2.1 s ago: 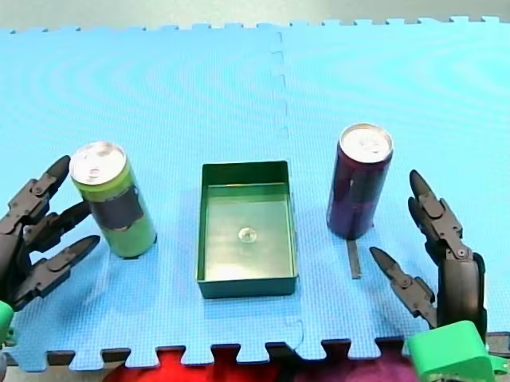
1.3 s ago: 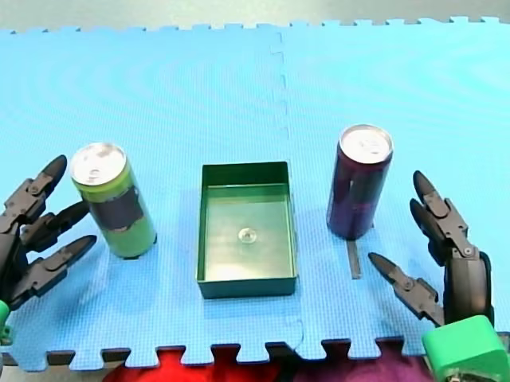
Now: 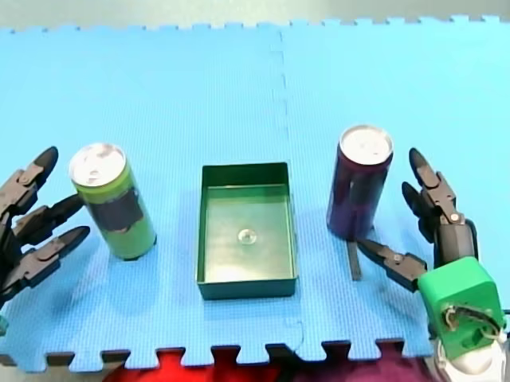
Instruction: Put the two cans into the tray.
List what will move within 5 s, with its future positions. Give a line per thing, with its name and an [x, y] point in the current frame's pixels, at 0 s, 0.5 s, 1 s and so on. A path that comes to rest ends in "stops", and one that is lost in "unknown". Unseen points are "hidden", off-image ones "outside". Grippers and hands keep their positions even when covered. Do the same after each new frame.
dark purple can: [359, 181] [359, 181] [359, 181] [359, 181] [359, 181] [359, 181] [358, 180] [354, 177] [353, 173] [358, 166] [364, 155]
robot's right hand: [370, 204] [366, 200] [362, 192] [361, 190] [356, 185] [349, 181] [343, 177] [337, 172] [332, 170] [342, 165] [347, 162]

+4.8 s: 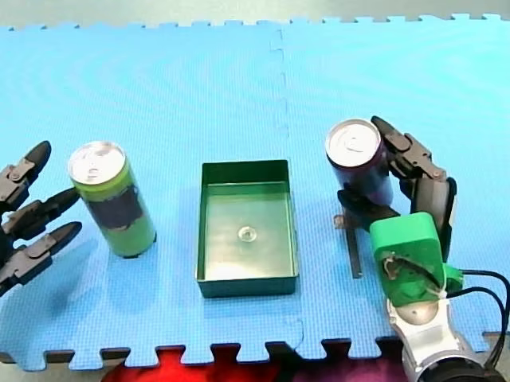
dark purple can: [360, 165] [367, 144] [364, 115] [330, 97] [290, 103] [261, 123] [266, 152] [274, 151] [274, 136] [261, 138] [255, 147]
robot's left hand: [72, 214] [71, 212] [73, 213] [78, 213] [81, 213] [86, 216] [85, 220] [80, 222] [78, 223] [81, 225] [83, 227]
robot's right hand: [345, 163] [350, 143] [344, 110] [310, 90] [265, 98] [238, 120] [244, 147] [252, 146] [249, 132] [243, 134] [236, 143]

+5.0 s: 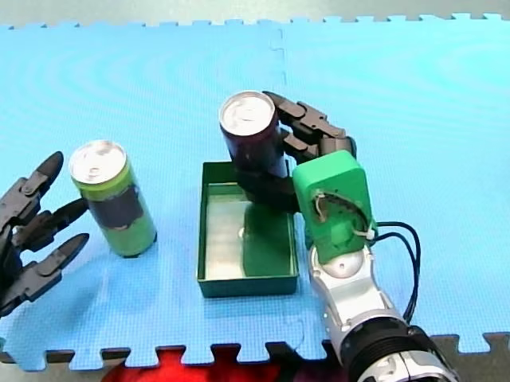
dark purple can: [254, 147] [258, 160] [264, 166] [268, 171] [269, 174] [261, 174] stops
robot's left hand: [83, 227] [79, 224] [74, 223] [70, 225] [68, 224] [69, 224] [70, 224] [70, 224] [70, 223] [68, 218] [63, 218]
robot's right hand: [236, 144] [239, 159] [244, 162] [247, 169] [247, 172] [240, 170] [243, 171] [261, 174] [266, 179] [289, 193] [334, 211]

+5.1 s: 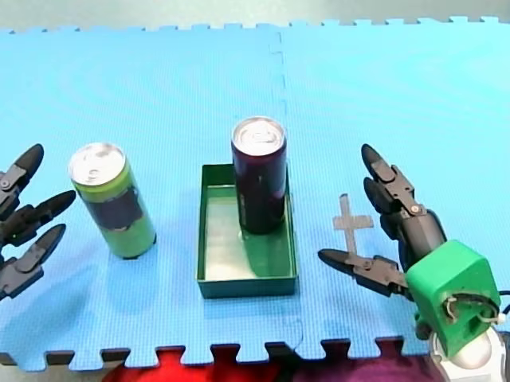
green can with dark label: [113, 200] [113, 200] [113, 200] [121, 201] [132, 202] [135, 202] [135, 202] [135, 202] [135, 202] [136, 203] [141, 206]
robot's left hand: [61, 219] [61, 216] [79, 222] [93, 233] [104, 244] [110, 246] [109, 237] [109, 235] [119, 234] [127, 227] [132, 228]
robot's right hand: [336, 210] [336, 201] [336, 194] [348, 188] [355, 186] [356, 190] [360, 193] [364, 196] [366, 197] [367, 197] [374, 195]

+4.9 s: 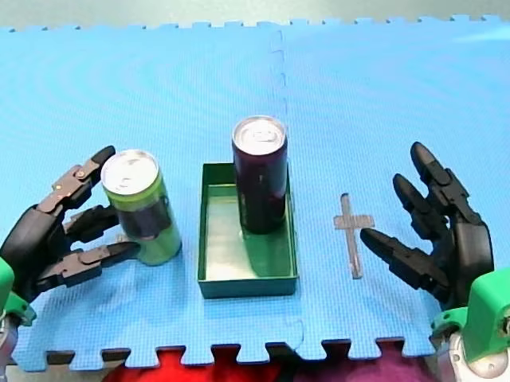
green can with dark label: [141, 206] [141, 206] [141, 206] [142, 205] [141, 201] [140, 201] [140, 201] [142, 198] [138, 192] stops
robot's left hand: [132, 228] [135, 229] [131, 232] [126, 229] [105, 203] [62, 232] [41, 263] [71, 260] [97, 219] [93, 227] [91, 231]
robot's right hand: [373, 195] [374, 196] [374, 197] [373, 199] [372, 200] [373, 203] [372, 204] [366, 209] [363, 211] [366, 210] [369, 210]

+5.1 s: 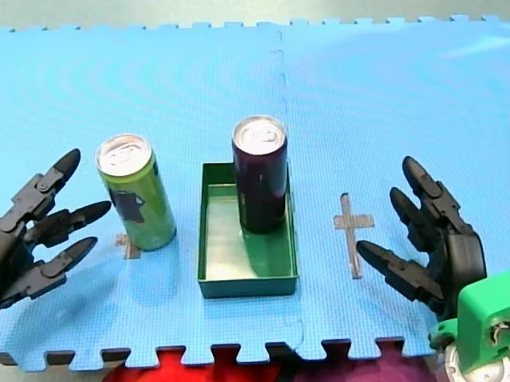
robot's left hand: [92, 232] [91, 233] [95, 242] [95, 243] [92, 242] [89, 240] [90, 222] [75, 213] [75, 212] [54, 227] [42, 234]

